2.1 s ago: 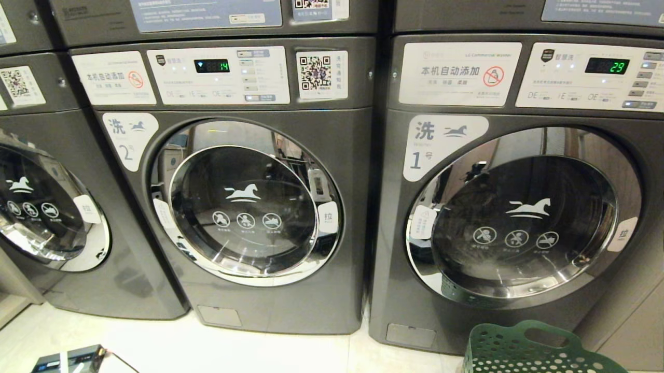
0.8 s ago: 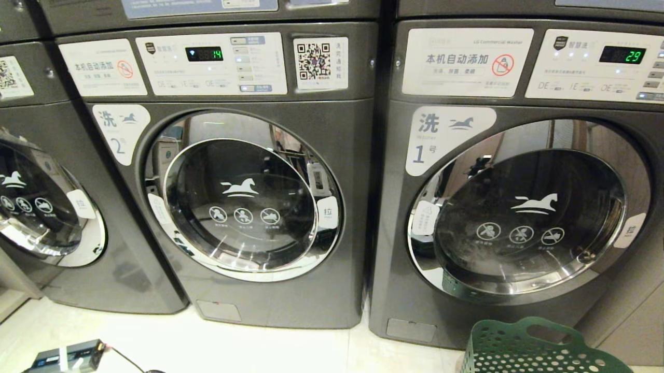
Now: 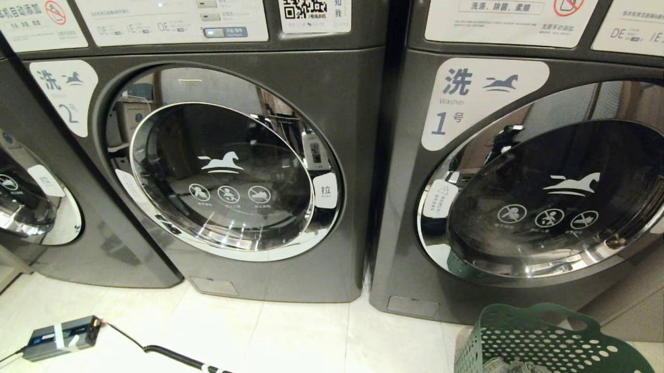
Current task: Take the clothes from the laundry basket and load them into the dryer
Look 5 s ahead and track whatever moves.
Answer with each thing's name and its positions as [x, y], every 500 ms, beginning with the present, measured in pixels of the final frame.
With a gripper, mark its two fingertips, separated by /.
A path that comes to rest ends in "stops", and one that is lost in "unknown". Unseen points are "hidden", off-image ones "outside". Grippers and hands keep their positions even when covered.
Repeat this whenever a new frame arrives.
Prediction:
gray-green denim pants: [517, 367] [524, 362] [531, 357] [539, 353] [547, 350] stops

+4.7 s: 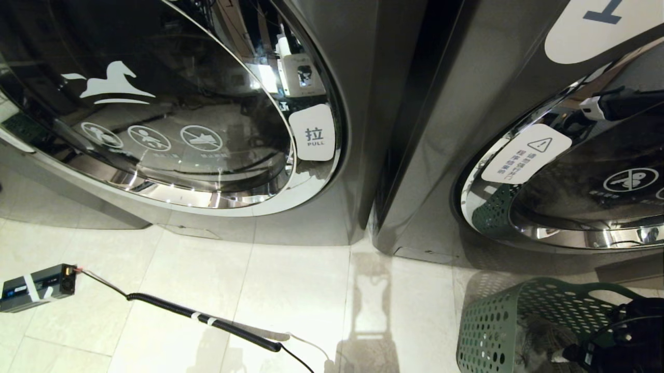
gray-green denim pants: [548, 349] [548, 349] [548, 349] [549, 349] [557, 348] [576, 343] [597, 330] [581, 320] [561, 329] [557, 334] [558, 334]
right gripper: [555, 358]/[605, 317] [541, 352]/[594, 316] [530, 354]/[588, 323] [538, 360]/[582, 331] [544, 365]/[579, 338] outside outside outside outside outside outside

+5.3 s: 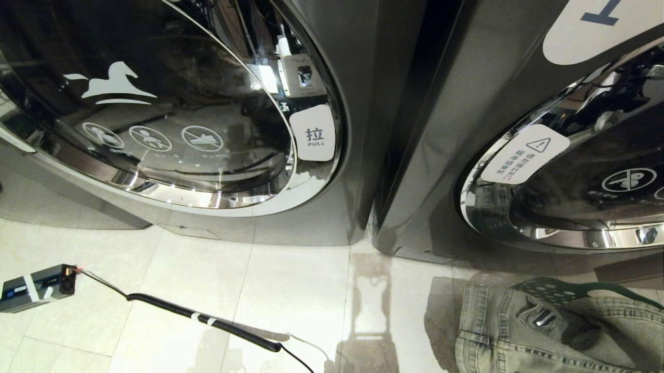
gray-green denim pants: [560, 335] [560, 335] [560, 335] [571, 336] [579, 339] [581, 351] [554, 352] [562, 354] [552, 360] [555, 363] [554, 367]

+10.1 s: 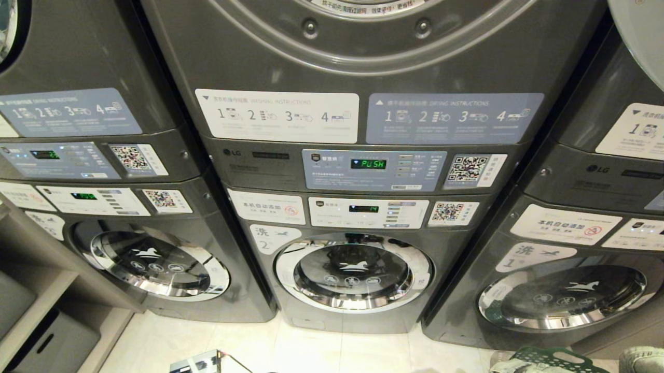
gray-green denim pants: [562, 367] [562, 367] [562, 367] [562, 367] [562, 367] [563, 367] [571, 367] [612, 367] [635, 363] [637, 363] [621, 366]

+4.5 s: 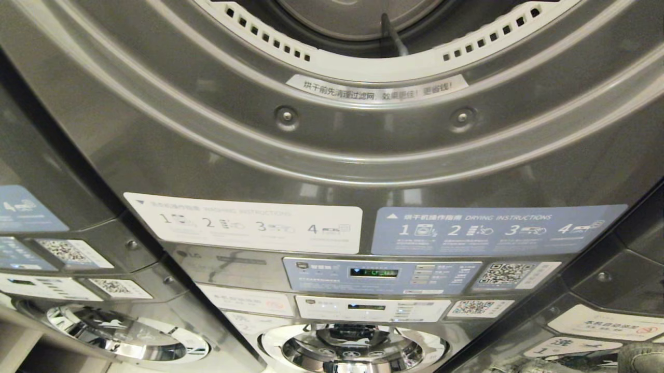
gray-green denim pants: [637, 363] [620, 366] [605, 364] [592, 361] [579, 357] [613, 337] [641, 98] hidden hidden hidden hidden

